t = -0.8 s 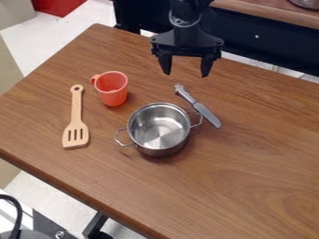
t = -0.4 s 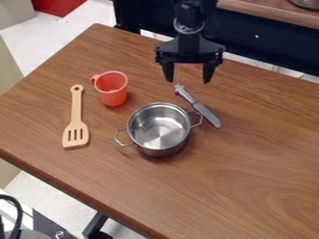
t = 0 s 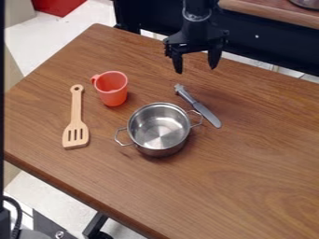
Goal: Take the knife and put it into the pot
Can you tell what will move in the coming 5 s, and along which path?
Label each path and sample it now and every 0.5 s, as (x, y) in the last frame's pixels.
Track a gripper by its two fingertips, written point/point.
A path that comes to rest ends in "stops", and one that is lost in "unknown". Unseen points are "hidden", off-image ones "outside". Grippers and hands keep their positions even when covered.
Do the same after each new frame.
gray toy knife: (198, 106) (198, 106) (198, 106) (198, 106) (198, 106) (202, 103) (212, 94) (203, 98) (180, 116) (161, 131) (162, 135)
black robot gripper: (179, 73)/(212, 69) (178, 85)/(207, 75) (178, 95)/(204, 82) (178, 100)/(202, 88) (180, 99)/(197, 91) (184, 96)/(196, 90) (192, 87)/(203, 82) (185, 91)/(197, 85) (164, 107)/(179, 102) (148, 120)/(164, 116) (149, 124)/(166, 120)

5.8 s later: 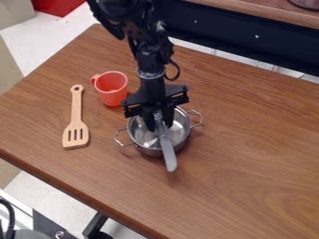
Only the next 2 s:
black robot gripper: (152, 131)/(168, 127) (147, 131)/(174, 125) (145, 128)/(180, 120) (143, 104)/(180, 94) (135, 79)/(172, 69)

